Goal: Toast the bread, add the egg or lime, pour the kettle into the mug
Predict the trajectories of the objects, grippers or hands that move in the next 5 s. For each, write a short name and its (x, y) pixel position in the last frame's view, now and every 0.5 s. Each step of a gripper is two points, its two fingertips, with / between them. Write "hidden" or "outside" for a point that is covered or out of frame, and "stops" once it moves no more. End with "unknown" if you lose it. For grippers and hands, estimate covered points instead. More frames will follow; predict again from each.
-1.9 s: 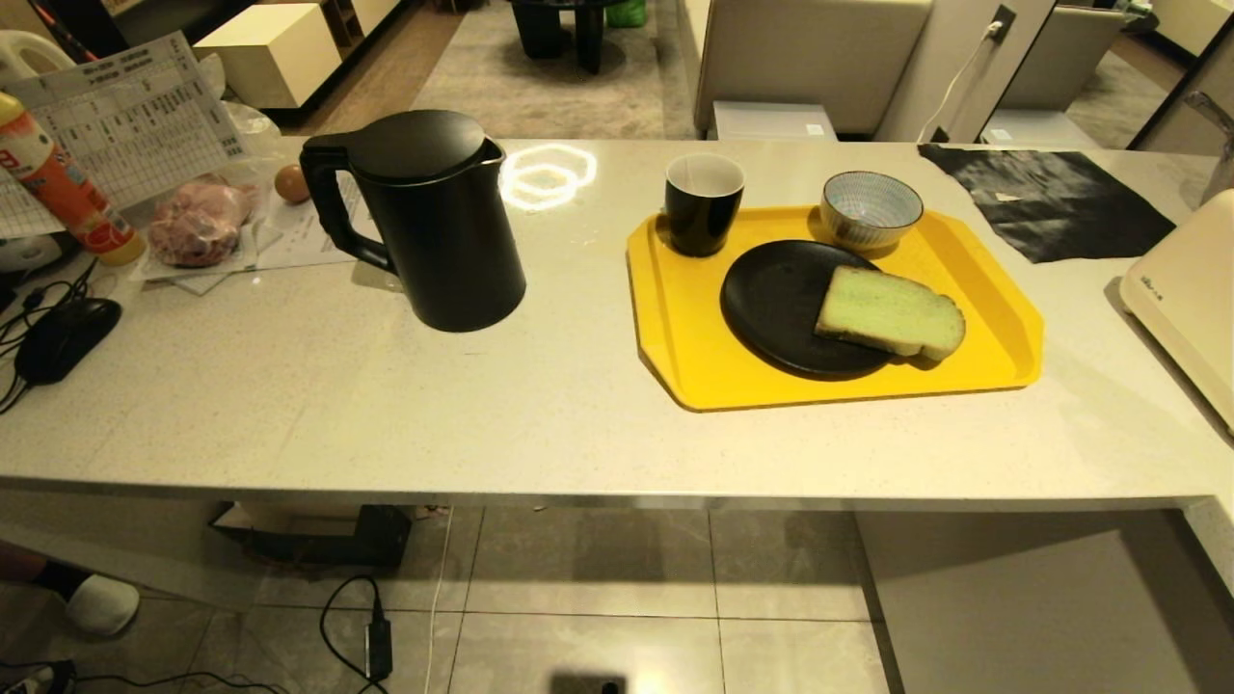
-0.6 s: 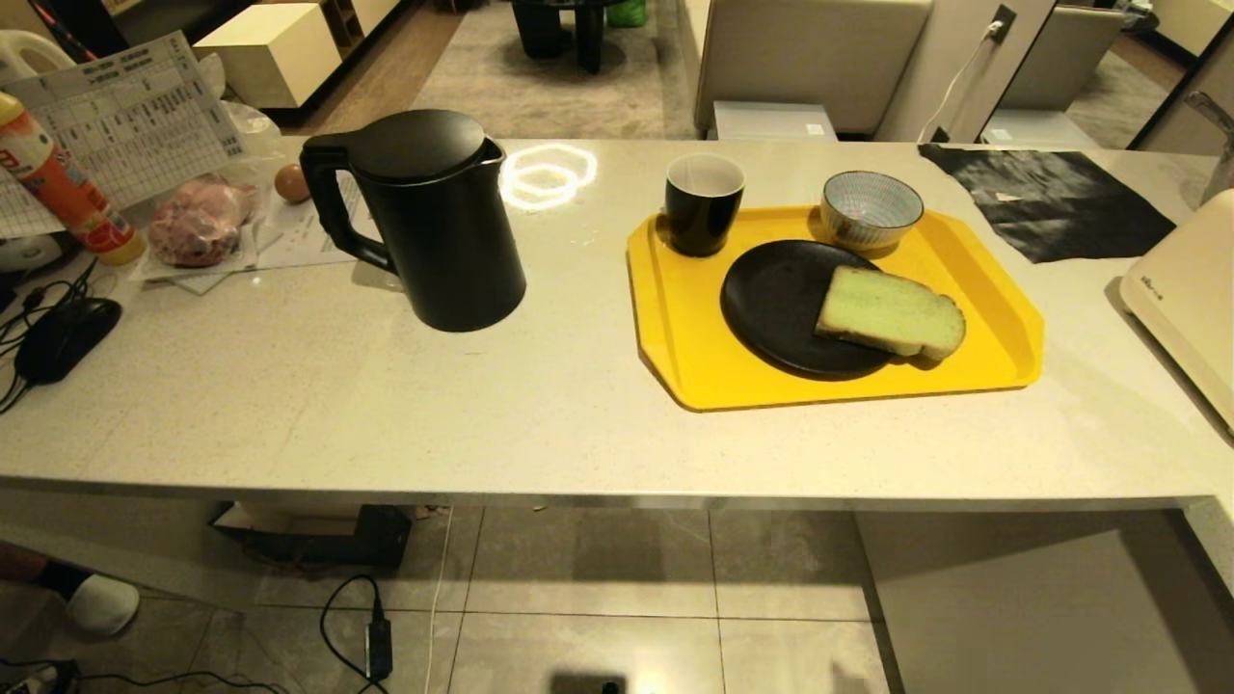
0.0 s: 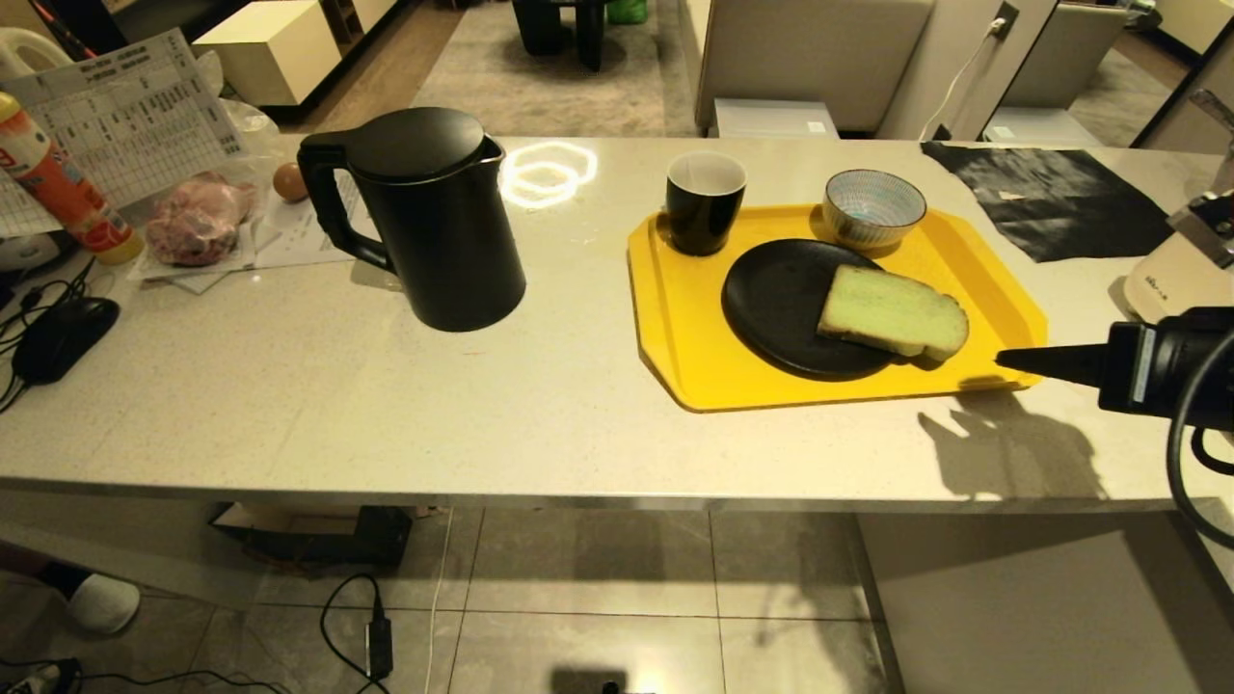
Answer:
green bread slice: (891, 314) (891, 314) (891, 314) (893, 313) (884, 307) (886, 298) (950, 274) (1041, 243) (1132, 212) (1133, 215) (1127, 221)
robot's right gripper: (1009, 361)/(1033, 365) (952, 312)/(992, 349) (929, 324)/(973, 370) (914, 305)/(955, 361) (918, 311)/(940, 344) (931, 321)/(932, 323) (1033, 221)/(1034, 224) (1171, 177)/(1174, 177) (1200, 252)/(1204, 251) stops

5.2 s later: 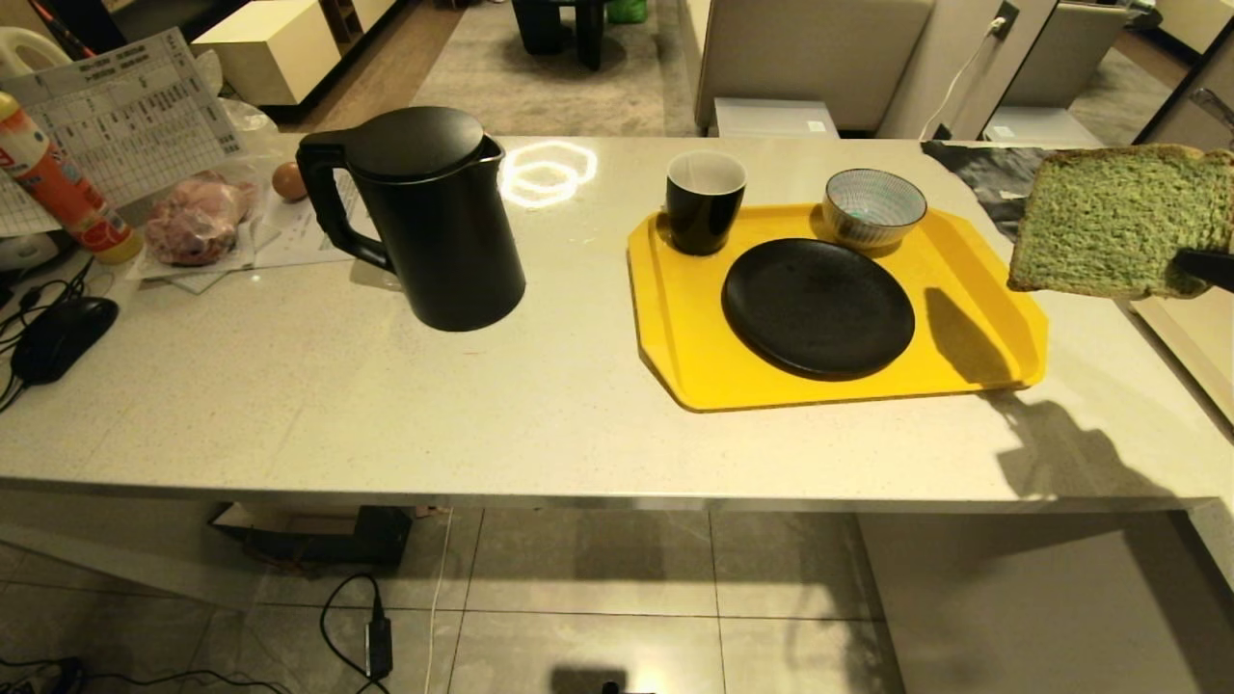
green bread slice: (1126, 222) (1113, 218) (1120, 226) (1129, 222) (1105, 183) (1018, 67) (931, 42) (844, 24) (766, 11) (745, 38) (731, 51)
cream toaster: (1211, 308) (1187, 294) (992, 209) (794, 170) (686, 164) stops
black toaster lever: hidden hidden hidden (895, 170) (775, 154) stops
robot's right gripper: (1193, 260)/(1197, 260) (1189, 260)/(1193, 259) (1185, 263)/(1188, 263) (1185, 260)/(1189, 259) (1181, 232)/(1185, 232) (1073, 97)/(1077, 98) outside (823, 14)/(826, 13) (806, 51)/(809, 50) (780, 78)/(782, 77) (760, 92)/(762, 91)

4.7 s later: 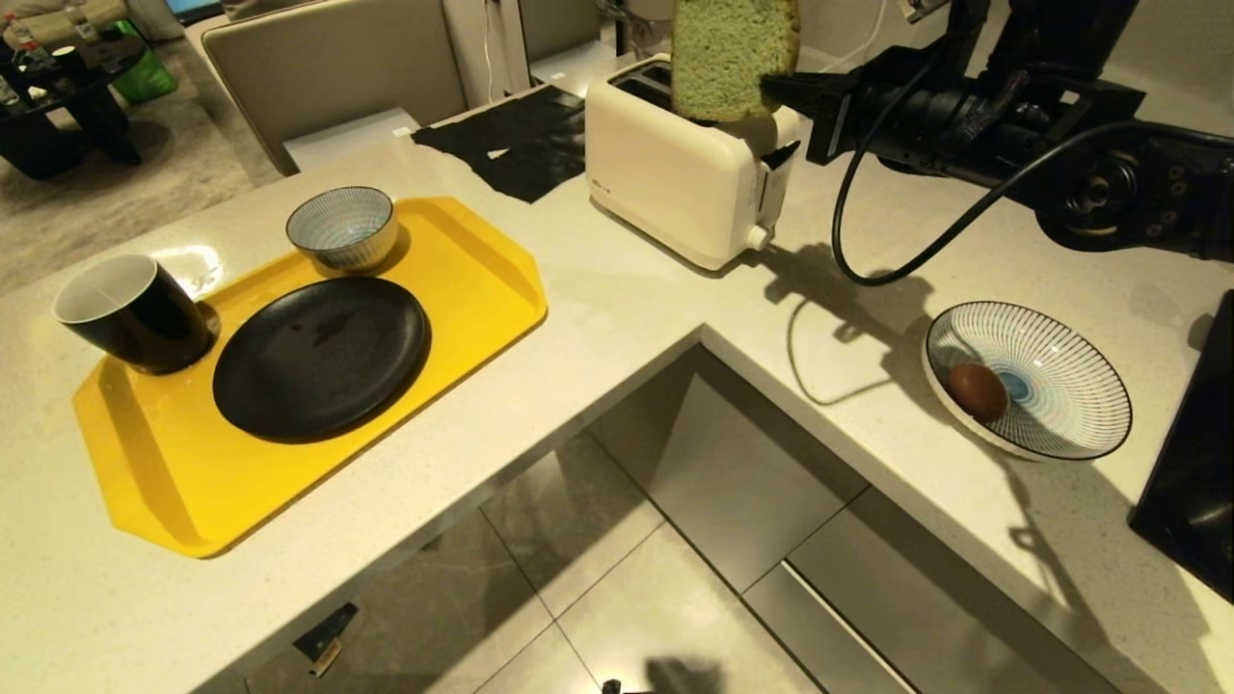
green bread slice: (735, 50) (728, 52) (722, 53) (717, 52) (707, 51) (672, 72) stops
robot's right gripper: (768, 84)/(770, 83) (755, 108)/(758, 107) (743, 121)/(760, 112) (728, 99)/(780, 73) (691, 99)/(758, 67) (687, 74)/(764, 42) (690, 86)/(768, 57) (772, 117)/(812, 109) (845, 136)/(847, 136) (793, 158)/(795, 158) (843, 81)/(845, 82)

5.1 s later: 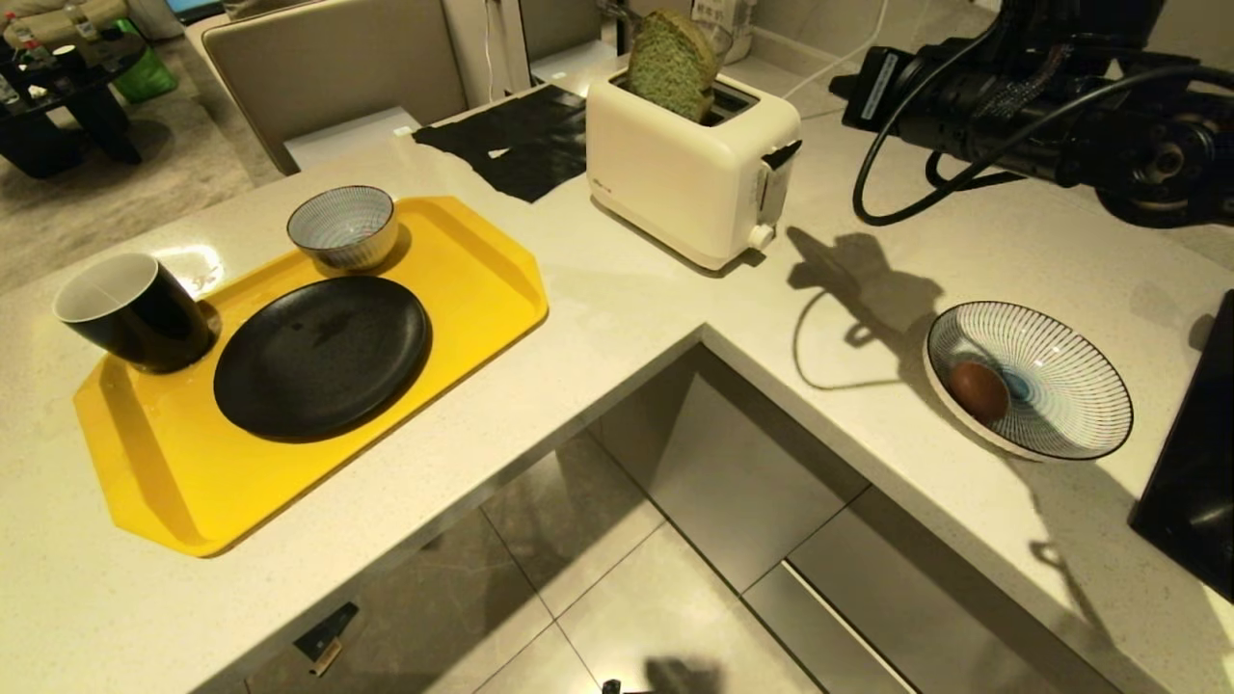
green bread slice: (671, 71) (671, 71) (671, 71) (673, 79) (673, 103) (676, 110) stops
black toaster lever: (781, 154) (781, 154) (781, 154) (777, 165) (769, 193) (763, 207) (761, 220) (755, 220) stops
robot's right gripper: (838, 88)/(839, 88) (796, 103)/(797, 104) (789, 121)/(790, 121) (780, 152)/(782, 152) (772, 191)/(773, 191) (763, 215)/(764, 215) (756, 242)/(758, 242) (753, 235)/(754, 235) (748, 231)/(749, 231) stops

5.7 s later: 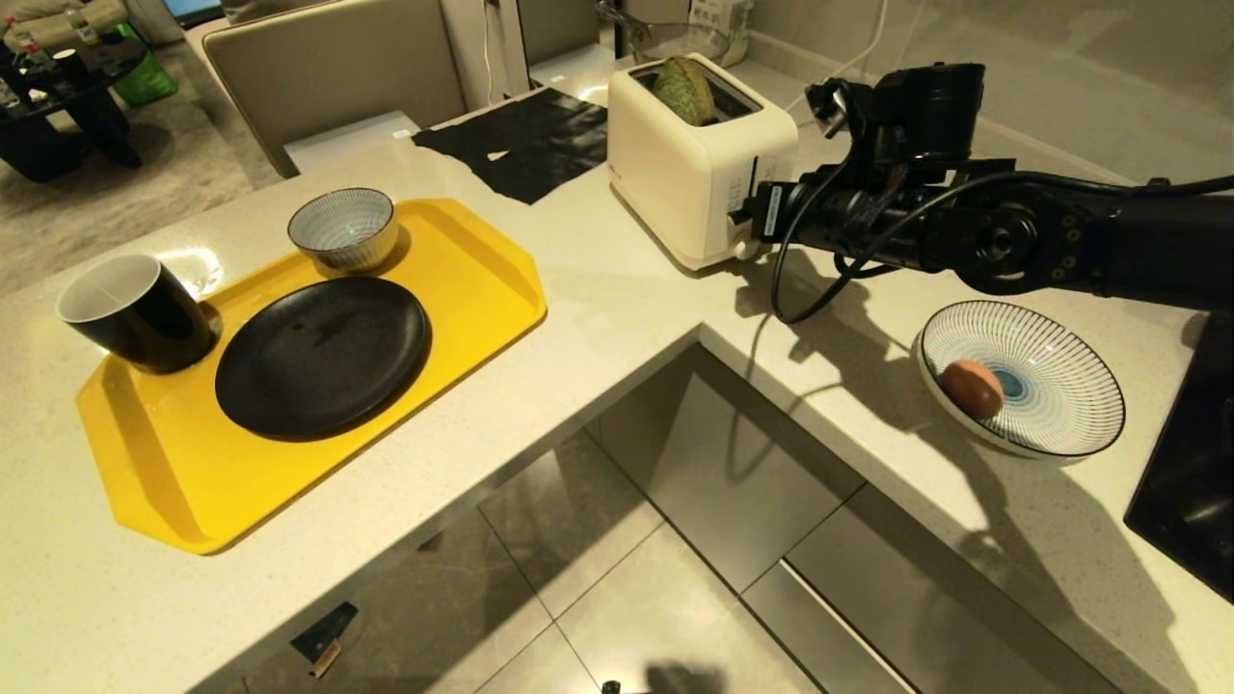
green bread slice: (684, 106) (677, 92) (670, 79) stops
black toaster lever: (746, 214) (754, 194) (762, 174) (765, 166) (765, 166) (765, 166) (765, 166) (767, 169) (769, 173) (771, 178) hidden
robot's right gripper: (747, 212)/(749, 212) (820, 85)/(821, 85) outside outside (756, 45)/(757, 45) (761, 85)/(763, 85) (764, 117)/(766, 117) (768, 104)/(769, 104) (751, 78)/(753, 78) (685, 89)/(707, 85) (699, 109)/(765, 96)

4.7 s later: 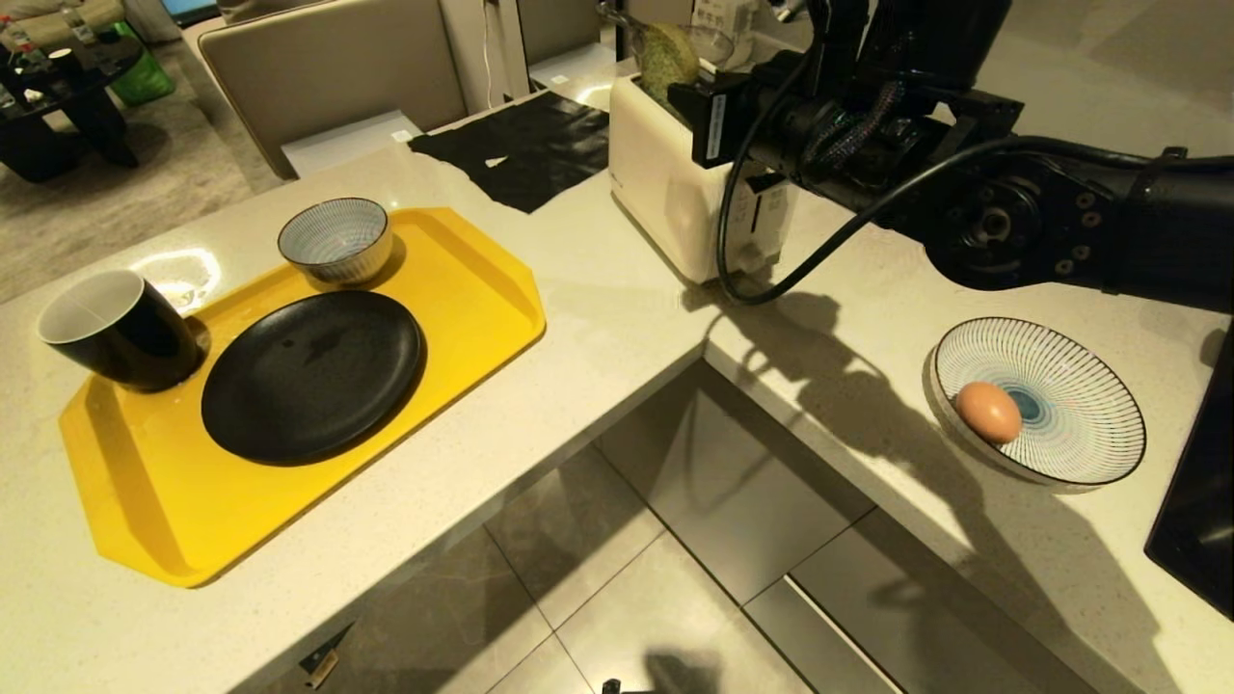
green bread slice: (669, 81) (669, 81) (669, 81) (669, 81) (669, 81) (669, 81) (669, 81) (669, 81) (669, 81) (674, 100) (679, 118)
cream toaster: (706, 173) (706, 173) (706, 173) (706, 173) (706, 173) (706, 173) (706, 173) (706, 173) (706, 173) (711, 193) (717, 212)
black toaster lever: (771, 179) hidden hidden hidden hidden (771, 179) (771, 179) (771, 179) (771, 179) (781, 204) (791, 229)
robot's right gripper: (676, 94)/(719, 85) (702, 112)/(775, 98) (664, 112)/(748, 101) (648, 144)/(735, 128) (658, 127)/(749, 113) (691, 44)/(797, 41) (717, 40)/(792, 43) (812, 124)/(814, 124) (811, 115)/(813, 115) (798, 114)/(800, 114) (810, 95)/(812, 95)

